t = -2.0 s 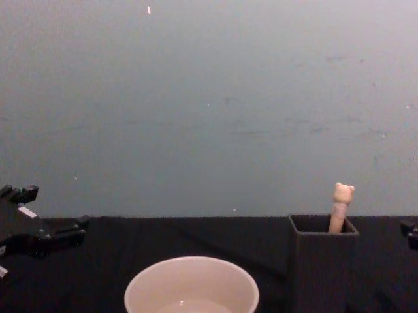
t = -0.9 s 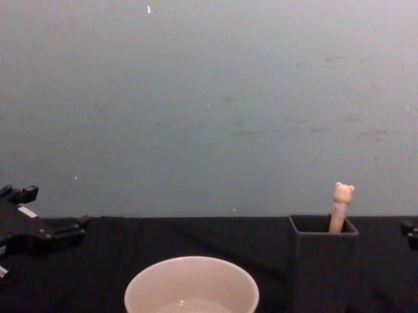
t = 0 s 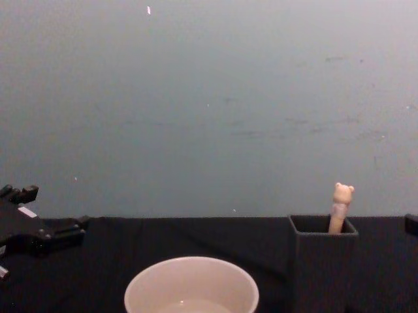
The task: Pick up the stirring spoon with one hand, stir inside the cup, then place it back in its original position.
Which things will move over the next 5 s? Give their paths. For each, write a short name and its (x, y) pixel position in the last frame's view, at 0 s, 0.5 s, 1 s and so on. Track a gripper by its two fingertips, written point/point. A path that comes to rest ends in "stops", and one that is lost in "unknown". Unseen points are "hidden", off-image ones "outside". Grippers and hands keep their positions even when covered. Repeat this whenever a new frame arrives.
spoon with bear-shaped handle: (332, 245) (332, 245) (332, 245) (332, 245) (332, 245) (333, 245) (335, 245) (338, 245) (339, 233) (339, 220) (339, 190)
robot's right gripper: (412, 222)/outside (375, 226)/(416, 200) (340, 210)/(381, 191) (324, 200)/(362, 187) (318, 201)/(355, 191) (317, 202)/(355, 192) (321, 200)/(349, 192) (333, 198)/(342, 195) (334, 198)/(342, 195) (337, 184)/(345, 183) (349, 129)/(357, 129)

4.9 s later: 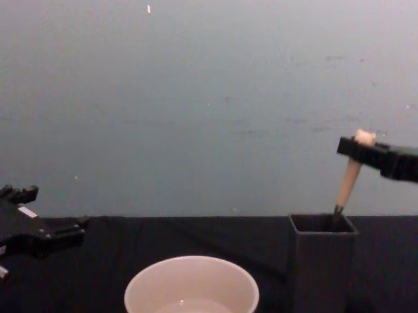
spoon with bear-shaped handle: (339, 202) (339, 142) (298, 131) (261, 182) (224, 232) (200, 255) (190, 245) (212, 238) (206, 249) (191, 265) (195, 266)
robot's right gripper: (345, 145)/(353, 145) (352, 83)/(360, 84) (310, 71)/(318, 72) (250, 121)/(258, 120) (214, 175)/(222, 170) (185, 198)/(194, 191) (175, 189)/(184, 183) (200, 178)/(208, 172) (210, 197)/(218, 190) (180, 216)/(189, 209) (163, 208)/(172, 202)

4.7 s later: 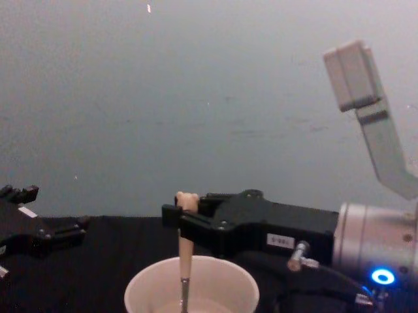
spoon with bear-shaped handle: (185, 271) (201, 262) (217, 254) (209, 269) (182, 272) (177, 262) (203, 261) (209, 263) (178, 272) (189, 245) (216, 246)
robot's right gripper: (169, 213)/(178, 206) (171, 199)/(181, 193) (203, 200)/(211, 194) (196, 221)/(205, 214) (162, 218)/(171, 211) (157, 202)/(166, 196) (195, 192)/(204, 186) (196, 215)/(205, 208) (158, 217)/(168, 210) (171, 191)/(180, 185) (202, 193)/(211, 188)

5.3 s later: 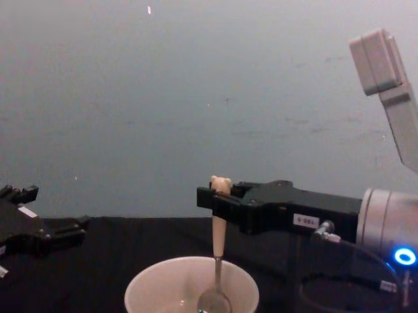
spoon with bear-shaped handle: (217, 250) (230, 250) (233, 218) (258, 182) (285, 155) (312, 144) (331, 152) (335, 176) (332, 211) (331, 233) (332, 241)
robot's right gripper: (204, 196)/(213, 192) (216, 196)/(224, 191) (225, 157)/(234, 155) (256, 113)/(264, 114) (289, 94)/(297, 96) (320, 81)/(327, 84) (339, 92)/(347, 94) (340, 117)/(348, 118) (331, 159)/(339, 160) (327, 185)/(336, 185) (327, 195)/(335, 195)

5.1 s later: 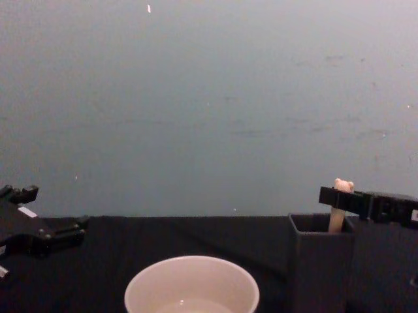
robot's right gripper: (327, 196)/(335, 196) (327, 196)/(335, 196) (320, 195)/(339, 195) (312, 195)/(347, 195) (314, 183)/(351, 183) (351, 122)/(396, 124) (375, 213)/outside (374, 236)/outside stops

